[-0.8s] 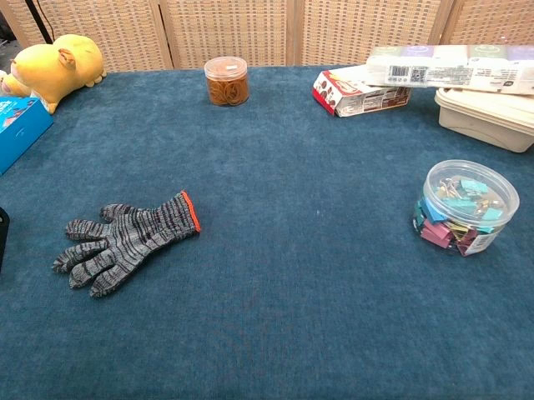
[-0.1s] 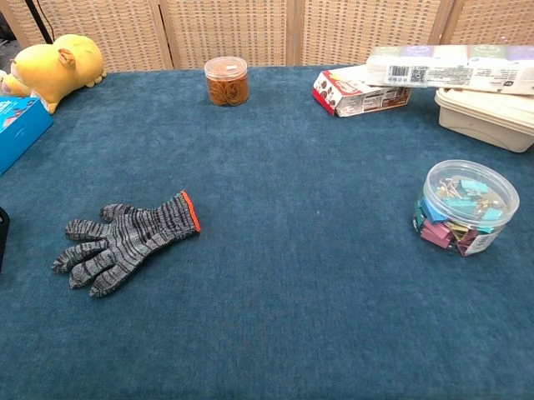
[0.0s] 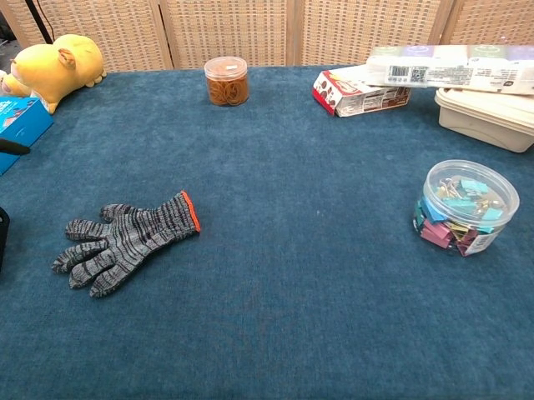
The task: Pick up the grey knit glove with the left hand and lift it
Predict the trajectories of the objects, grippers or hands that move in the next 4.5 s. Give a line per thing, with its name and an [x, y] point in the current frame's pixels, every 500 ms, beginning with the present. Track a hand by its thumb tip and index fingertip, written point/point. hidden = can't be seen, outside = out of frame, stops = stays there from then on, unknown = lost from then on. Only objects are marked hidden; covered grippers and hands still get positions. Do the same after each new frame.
grey knit glove with orange cuff: [128, 239] [128, 239] [128, 239] [127, 240] [124, 236] [131, 215] [183, 173] [250, 104] [290, 68] [302, 67]
left robot hand: [0, 248]/[30, 151] [122, 271]/[153, 174] [141, 267]/[162, 177] [146, 264]/[161, 197] [137, 248]/[149, 214] [143, 217]/[155, 198] [192, 174]/[207, 159] [259, 106]/[274, 90] [299, 68]/[315, 51] [312, 67]/[327, 50]
right robot hand: outside outside outside outside outside outside outside [506, 224]/[448, 97] [473, 210]/[421, 82] [447, 204]/[400, 76]

